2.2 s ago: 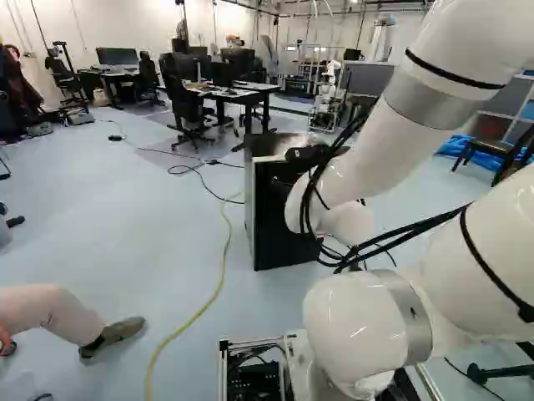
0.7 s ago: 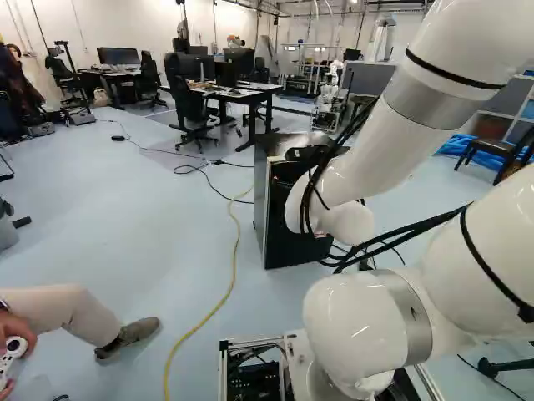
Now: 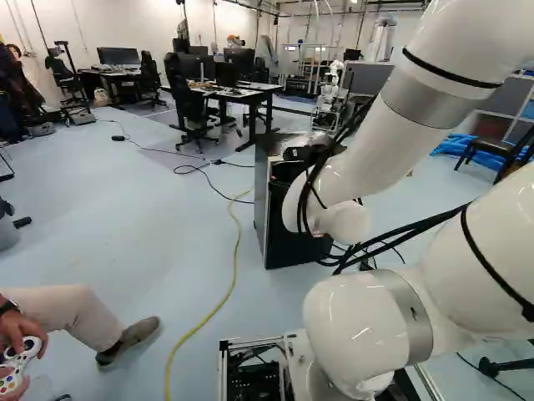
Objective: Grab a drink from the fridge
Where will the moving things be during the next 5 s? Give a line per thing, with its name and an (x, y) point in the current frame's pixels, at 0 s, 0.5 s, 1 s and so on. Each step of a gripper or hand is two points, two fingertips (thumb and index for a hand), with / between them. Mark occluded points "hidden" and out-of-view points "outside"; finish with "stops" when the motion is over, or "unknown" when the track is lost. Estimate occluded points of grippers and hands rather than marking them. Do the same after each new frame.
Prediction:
human hand on the left: (13, 368)/(28, 378) (25, 368)/(40, 376) stops
human hand on the right: (18, 350)/(40, 356) (30, 347)/(50, 353) (30, 348)/(49, 351) (32, 349)/(49, 351) (32, 349)/(49, 351) (32, 349)/(49, 351) (31, 349)/(49, 352) (31, 350)/(49, 353) (29, 350)/(49, 354) stops
robot's right gripper: (274, 180)/(311, 179) (269, 178)/(305, 178) (264, 178)/(300, 180) (259, 180)/(295, 183) (256, 175)/(290, 180) (255, 170)/(288, 175) (255, 166)/(286, 172) (256, 161)/(286, 170) (262, 167)/(289, 177) (264, 171)/(292, 180) (264, 172)/(292, 179)

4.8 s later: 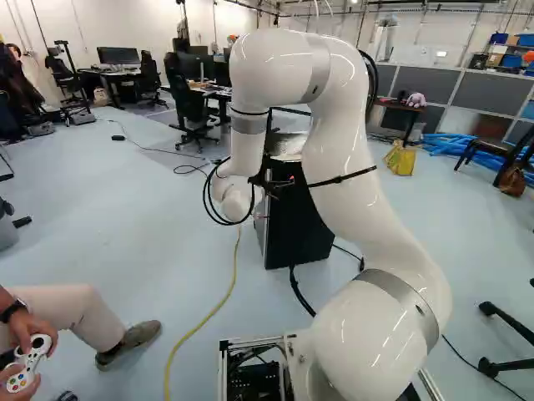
black mini fridge door: (305, 213) (305, 213) (305, 213) (305, 213) (307, 215) (312, 225) (315, 228) (318, 231) (320, 234) (322, 235) (324, 237)
robot's right gripper: (264, 172)/(292, 179) (264, 171)/(292, 178) (266, 169)/(293, 177) (272, 168)/(299, 176) (277, 168)/(304, 177) (282, 175)/(311, 182) (286, 182)/(318, 188) (293, 188)/(327, 194) (304, 193)/(340, 199) (306, 193)/(342, 199) (313, 195)/(350, 203)

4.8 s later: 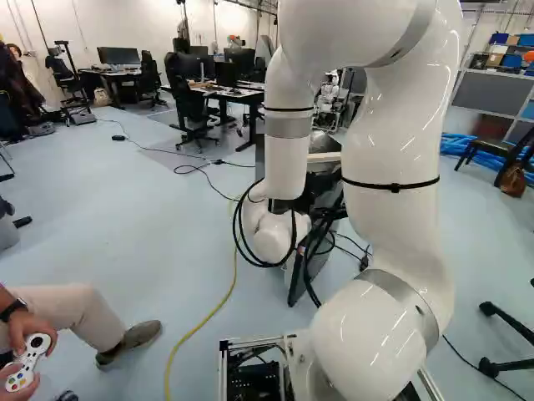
black mini fridge door: (323, 236) (326, 238) (330, 240) (333, 241) (337, 241) (340, 242) (345, 242) (351, 242) (359, 240) (368, 237) (376, 234)
robot's right gripper: (310, 194)/(347, 201) (318, 196)/(355, 205) (327, 199)/(364, 211) (337, 202)/(375, 218) (347, 207)/(385, 226) (356, 212)/(391, 235) (366, 212)/(398, 238) (376, 211)/(404, 238) (388, 209)/(412, 238) (401, 207)/(420, 237) (414, 206)/(428, 236)

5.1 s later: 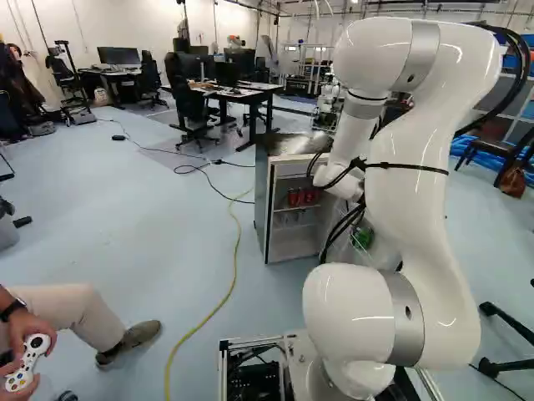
human hand on the right: (18, 355)/(48, 353) (18, 350)/(47, 353) (17, 349)/(47, 353) (18, 350)/(47, 352) (19, 351)/(47, 352) (21, 352)/(47, 352) (21, 352)/(47, 351) (21, 352)/(47, 350) (23, 351)/(48, 350) (30, 347)/(50, 349) (37, 343)/(51, 348)
robot's right gripper: (417, 206)/(430, 236) (422, 205)/(434, 236) (407, 199)/(431, 227) (383, 193)/(418, 215) (356, 188)/(394, 203) (334, 181)/(371, 191) (314, 180)/(349, 184) (298, 187)/(329, 187) (290, 194)/(320, 192) (289, 199)/(316, 196) (292, 201)/(318, 199)

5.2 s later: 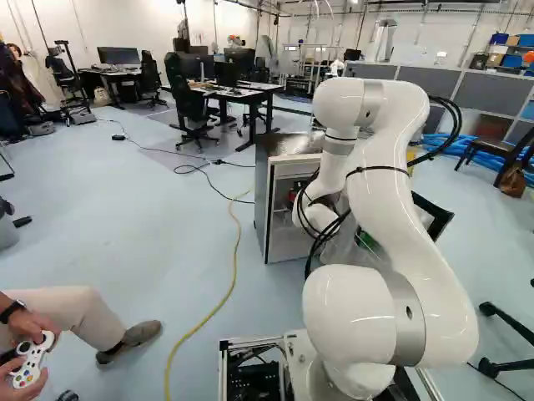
human hand on the left: (24, 359)/(45, 368) (20, 367)/(41, 376) (15, 374)/(36, 384) (13, 378)/(34, 389) (15, 376)/(34, 390) (17, 375)/(35, 390) (18, 374)/(35, 390) (18, 374)/(35, 390) (13, 383)/(35, 392) (10, 386)/(35, 392) (12, 380)/(35, 389)
human hand on the right: (39, 341)/(52, 348) (31, 351)/(48, 355) (24, 361)/(45, 362) (19, 368)/(43, 367) (19, 368)/(43, 367) (19, 368)/(44, 367) (19, 368)/(44, 367) (19, 368)/(44, 367) (24, 358)/(48, 367) (25, 358)/(48, 367) (33, 358)/(44, 368)
robot's right gripper: (292, 202)/(318, 200) (291, 206)/(317, 208) (290, 207)/(316, 209) (289, 204)/(314, 205) (288, 200)/(312, 202) (286, 202)/(310, 203) (284, 201)/(307, 201) (283, 200)/(306, 200) (284, 200)/(305, 199) (286, 199)/(302, 199) (288, 199)/(299, 198)

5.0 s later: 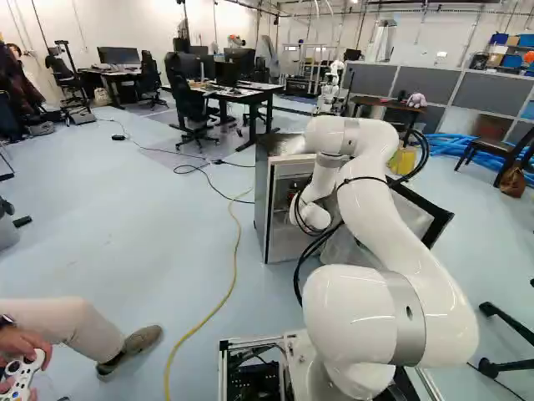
human hand on the right: (33, 358)/(44, 368) (33, 358)/(44, 368) (33, 358)/(44, 368) (33, 358)/(44, 368) (18, 365)/(44, 367) stops

